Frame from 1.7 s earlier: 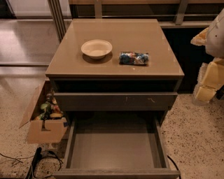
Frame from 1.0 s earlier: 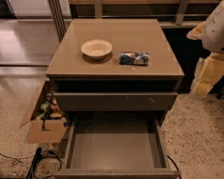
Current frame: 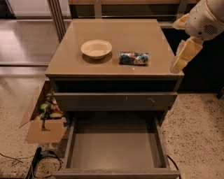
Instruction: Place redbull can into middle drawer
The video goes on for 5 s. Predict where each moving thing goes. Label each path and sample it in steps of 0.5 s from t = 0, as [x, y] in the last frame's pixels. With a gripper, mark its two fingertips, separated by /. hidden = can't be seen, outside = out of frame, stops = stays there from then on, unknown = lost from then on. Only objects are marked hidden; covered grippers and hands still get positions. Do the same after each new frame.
robot gripper: [174, 71]/[173, 26] [174, 71]/[174, 25] [165, 67]/[170, 25] [151, 63]/[164, 26] [143, 62]/[158, 30] [140, 63]/[153, 33] [140, 63]/[146, 30] [141, 65]/[145, 33] [138, 68]/[141, 38] [135, 69]/[139, 40] [133, 71]/[136, 43]

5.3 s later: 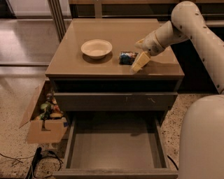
blue and silver Red Bull can: [134, 58] [134, 59] [132, 60] [132, 59] [133, 59] [143, 53] [154, 47] [161, 57] [160, 68] [158, 79] [145, 103]
robot gripper: [133, 71]/[135, 44] [129, 68]/[132, 51] [129, 65]/[132, 52] [129, 64]/[132, 52] [129, 64]/[132, 52] [139, 59]/[143, 46] [149, 53]/[153, 40] [155, 63]/[160, 48] [153, 74]/[158, 59] [152, 85]/[157, 71] [139, 108]/[144, 95]

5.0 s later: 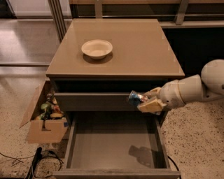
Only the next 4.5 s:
blue and silver Red Bull can: [145, 103] [135, 123] [125, 135] [121, 135] [120, 135] [118, 141] [115, 147] [115, 148] stops
robot gripper: [139, 108]/[144, 95] [130, 128]/[134, 116] [121, 140]/[124, 127] [117, 140]/[120, 128] [116, 141]/[119, 128] [114, 146]/[117, 134] [111, 151]/[115, 141] [112, 153]/[115, 141] [113, 156]/[117, 138] [113, 159]/[119, 136]

